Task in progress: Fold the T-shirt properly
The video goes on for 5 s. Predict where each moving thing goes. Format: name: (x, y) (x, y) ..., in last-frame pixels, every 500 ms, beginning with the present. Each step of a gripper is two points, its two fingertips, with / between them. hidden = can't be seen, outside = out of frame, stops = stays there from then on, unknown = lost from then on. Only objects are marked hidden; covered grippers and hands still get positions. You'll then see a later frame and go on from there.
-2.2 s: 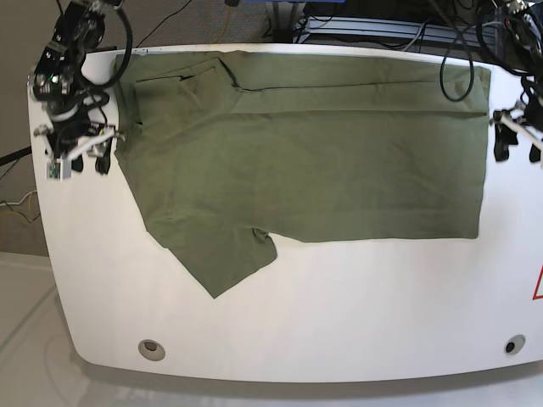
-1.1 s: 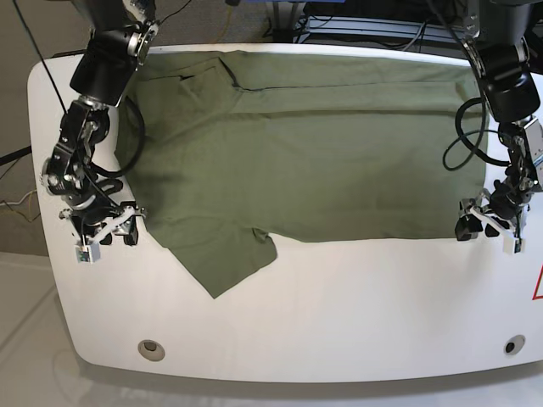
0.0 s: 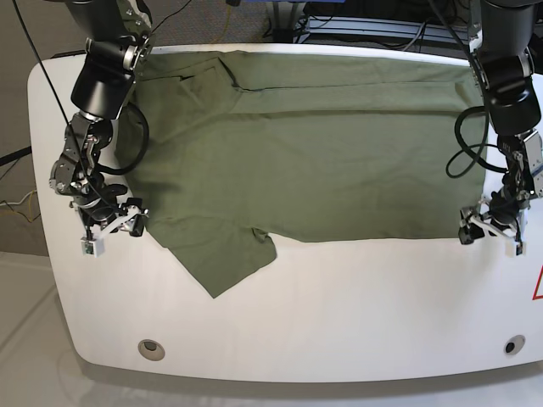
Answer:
robot's left gripper: (492, 238)/(467, 244) (488, 233)/(463, 238) (490, 228)/(466, 234) (488, 230)/(463, 236) (474, 228)/(465, 230) (467, 228)/(466, 229) stops
robot's right gripper: (141, 235)/(120, 232) (173, 232)/(153, 229) (172, 228)/(152, 226) (174, 227)/(154, 225) (174, 227)/(154, 226) (175, 228)/(155, 226) (165, 266)/(144, 265) (169, 273)/(148, 270) (171, 263)/(151, 260) (184, 253)/(164, 251) (188, 247)/(187, 247)

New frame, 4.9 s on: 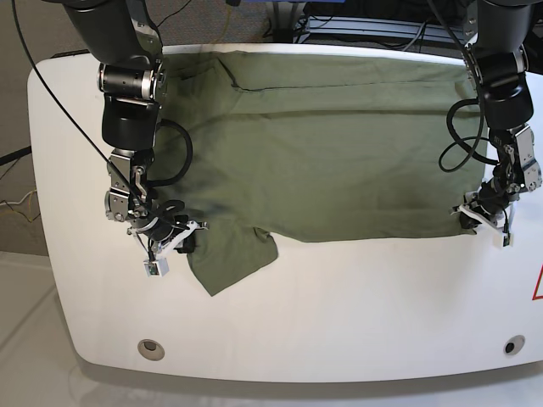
olive green T-shirt: (300, 153) (299, 155) (297, 166) (296, 161) (297, 153) (299, 144) (299, 135) (299, 128) (299, 126) stops
robot's left gripper: (467, 228)/(466, 228) (471, 238)/(470, 238) (473, 244)/(472, 244) (476, 233)/(475, 233) (478, 212)/(477, 212) (474, 200)/(473, 200) (481, 192)/(480, 192) (487, 178)/(486, 178) (494, 168)/(493, 168) (496, 164)/(495, 164) (501, 160)/(486, 157)
robot's right gripper: (190, 248)/(189, 248) (174, 262)/(173, 262) (167, 277)/(166, 277) (163, 266)/(162, 267) (171, 228)/(170, 228) (173, 193)/(173, 194) (150, 173)/(149, 173) (152, 156)/(151, 156) (153, 149)/(152, 149) (149, 143)/(148, 143) (154, 131)/(147, 132)

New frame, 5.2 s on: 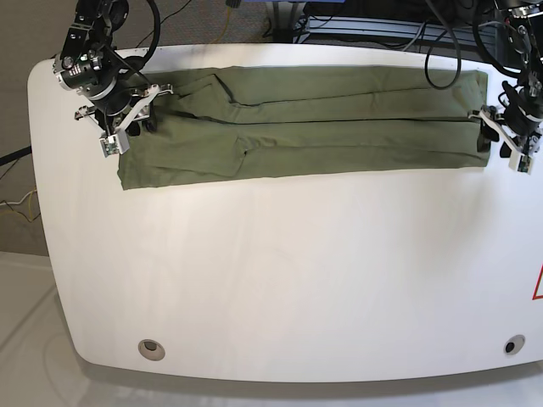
robot's left gripper: (502, 158)/(483, 153) (511, 153)/(495, 149) (512, 157)/(495, 153) (487, 150)/(470, 146) (462, 144)/(456, 143) (452, 163)/(452, 163) (470, 160)/(454, 158) (472, 177)/(455, 176) (460, 177)/(448, 176) (476, 178)/(460, 176) (474, 156)/(461, 154)
robot's right gripper: (154, 131)/(141, 134) (157, 131)/(143, 134) (148, 133)/(129, 136) (158, 140)/(136, 145) (166, 131)/(145, 136) (185, 146)/(166, 149) (178, 146)/(160, 148) (184, 144)/(167, 146) (195, 137)/(177, 140) (198, 156)/(176, 161) (188, 144)/(165, 149)

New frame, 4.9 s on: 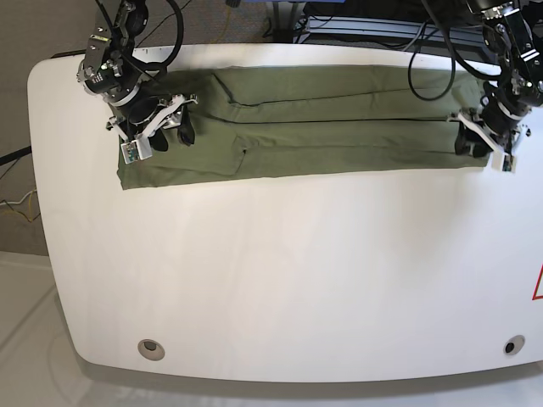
robot's left gripper: (476, 160)/(462, 158) (470, 150)/(458, 148) (454, 125)/(442, 120) (463, 131)/(461, 130) (465, 127)/(449, 124) (458, 125)/(442, 122) (460, 133)/(458, 133) (488, 149)/(475, 148) (515, 162)/(493, 161) (511, 134)/(490, 138) (498, 131)/(481, 136)
robot's right gripper: (188, 144)/(166, 149) (180, 131)/(158, 134) (195, 137)/(174, 141) (192, 162)/(171, 166) (195, 152)/(175, 155) (195, 151)/(175, 153) (194, 150)/(174, 153) (195, 153)/(175, 155) (197, 157)/(176, 160) (192, 159)/(171, 162) (193, 156)/(172, 159)

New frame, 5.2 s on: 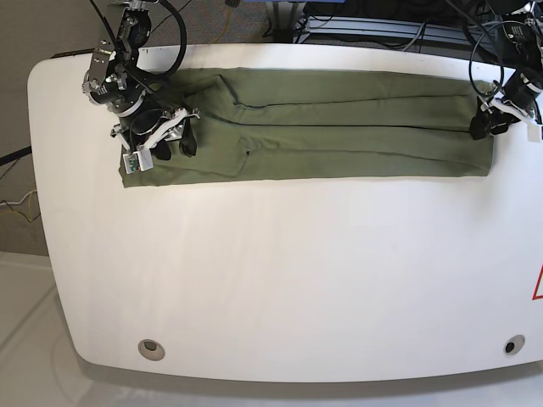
olive green T-shirt: (300, 125) (299, 125) (298, 125) (298, 125) (296, 125) (282, 127) (261, 129) (251, 128) (241, 129) (237, 131) (236, 130)
robot's left gripper: (494, 132)/(478, 136) (478, 141)/(459, 141) (460, 136)/(453, 136) (460, 140)/(459, 140) (464, 136)/(462, 136) (420, 147)/(419, 146) (360, 144)/(359, 144) (327, 146)/(325, 145) (285, 151)/(283, 150) (265, 168)/(263, 168) (264, 168)/(262, 167)

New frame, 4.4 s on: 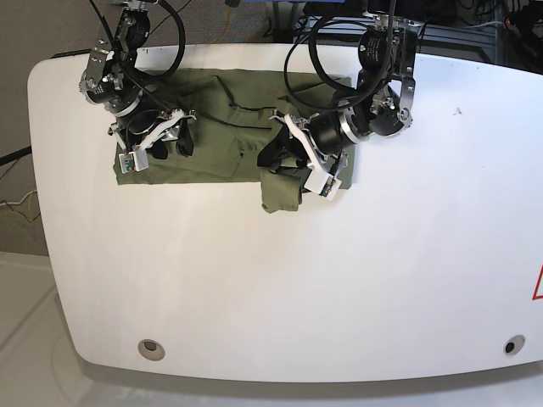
robot's left gripper: (265, 169)/(264, 168) (264, 170)/(263, 169) (260, 166)/(256, 163) (255, 166)/(239, 157) (274, 167)/(258, 156) (309, 150)/(292, 138) (320, 145)/(303, 135) (333, 139)/(317, 128) (321, 138)/(304, 128) stops
robot's right gripper: (191, 155)/(169, 158) (192, 154)/(170, 157) (193, 154)/(172, 157) (194, 154)/(172, 157) (195, 154)/(173, 157) (164, 156)/(142, 157) (142, 153)/(121, 152) (127, 138)/(107, 135) (118, 128)/(101, 124) (120, 129)/(97, 122) (160, 140)/(137, 139)

